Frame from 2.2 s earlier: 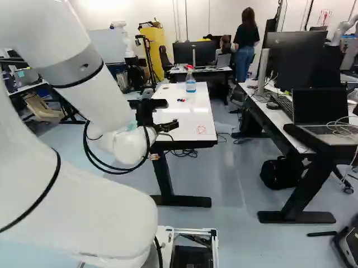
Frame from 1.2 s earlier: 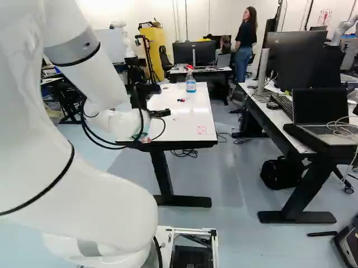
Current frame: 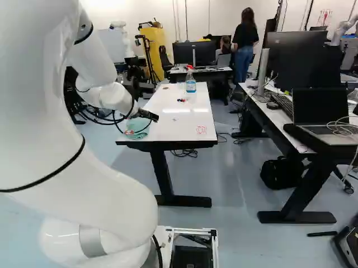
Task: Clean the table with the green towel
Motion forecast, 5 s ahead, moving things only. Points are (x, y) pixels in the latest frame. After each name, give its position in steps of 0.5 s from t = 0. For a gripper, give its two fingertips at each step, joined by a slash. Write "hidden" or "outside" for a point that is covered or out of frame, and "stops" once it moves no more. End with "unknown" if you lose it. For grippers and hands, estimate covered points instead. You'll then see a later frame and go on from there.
robot's right gripper: (135, 119)/(157, 122) (130, 120)/(152, 124) (129, 117)/(150, 121) (126, 117)/(147, 121) (127, 121)/(148, 125) (126, 123)/(147, 126) (126, 123)/(147, 126) (128, 123)/(149, 126) (128, 123)/(150, 127) (135, 125)/(145, 127) (139, 125)/(140, 126)

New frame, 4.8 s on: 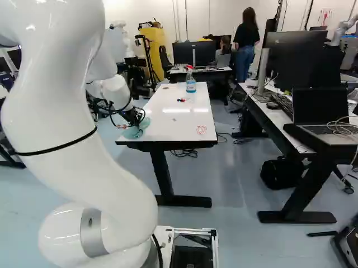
green towel: (136, 128) (136, 127) (141, 122) (149, 115) (158, 112) (164, 108) (166, 108) (167, 109) (167, 114) (167, 117) (167, 117)
robot's right gripper: (139, 126)/(141, 127) (138, 122)/(139, 123) (143, 116)/(145, 116) (151, 109)/(153, 109) (160, 107)/(162, 107) (166, 104)/(167, 104) (167, 101)/(169, 102) (169, 104)/(170, 104) (169, 109)/(171, 109) (170, 114)/(171, 114) (170, 115)/(171, 115)

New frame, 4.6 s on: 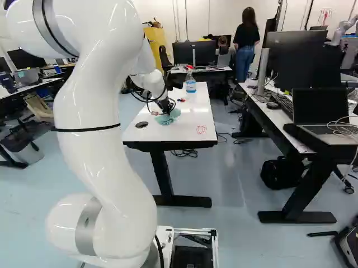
green towel: (167, 117) (167, 117) (166, 118) (168, 118) (173, 118) (177, 119) (175, 118) (173, 116) (175, 115) (177, 117) (176, 119)
robot's right gripper: (170, 114)/(171, 115) (169, 115)/(171, 116) (168, 118)/(169, 119) (171, 118)/(172, 119) (178, 118)/(180, 118) (183, 118)/(184, 119) (177, 119)/(178, 119) (173, 117)/(175, 117) (178, 115)/(180, 115) (182, 116)/(183, 117) (179, 120)/(180, 121)

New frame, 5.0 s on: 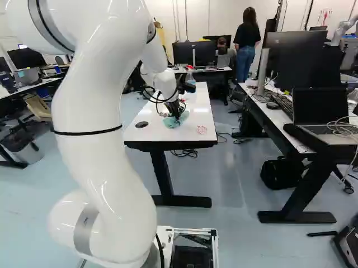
green towel: (176, 119) (171, 119) (172, 116) (171, 115) (170, 115) (166, 117) (164, 121) (163, 124) (164, 124) (169, 120) (177, 117)
robot's right gripper: (179, 120)/(180, 121) (172, 119)/(174, 120) (174, 116)/(175, 116) (174, 113)/(175, 114) (172, 111)/(173, 111) (168, 113)/(169, 114) (166, 117)/(167, 117) (165, 121)/(166, 122) (165, 121)/(166, 121) (170, 114)/(172, 115) (179, 112)/(180, 112)

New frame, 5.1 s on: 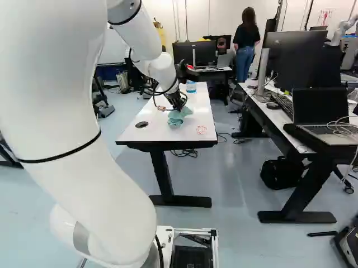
green towel: (178, 116) (187, 116) (189, 117) (190, 118) (191, 120) (191, 122) (191, 127) (192, 129) (191, 130) (190, 131) (195, 131)
robot's right gripper: (181, 111)/(182, 112) (189, 111)/(191, 112) (195, 112)/(196, 113) (195, 113)/(196, 113) (194, 115)/(195, 116) (194, 117)/(195, 118) (194, 122)/(195, 123) (194, 127)/(195, 127) (193, 128)/(194, 129) (190, 131)/(192, 132) (198, 131)/(199, 132)

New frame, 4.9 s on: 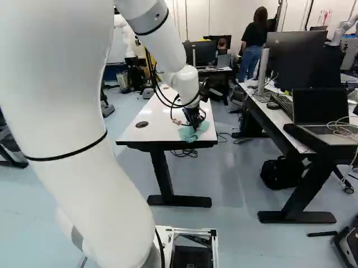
green towel: (193, 131) (200, 131) (202, 133) (200, 134) (197, 130) (199, 126) (203, 127) (202, 131) (200, 134) (194, 132) (192, 128)
robot's right gripper: (196, 131)/(198, 132) (205, 129)/(207, 130) (209, 132)/(211, 133) (203, 134)/(204, 135) (197, 131)/(199, 131) (200, 126)/(201, 127) (208, 126)/(209, 127) (207, 130)/(208, 131) (203, 135)/(204, 136) (194, 133)/(195, 134) (192, 128)/(193, 129)

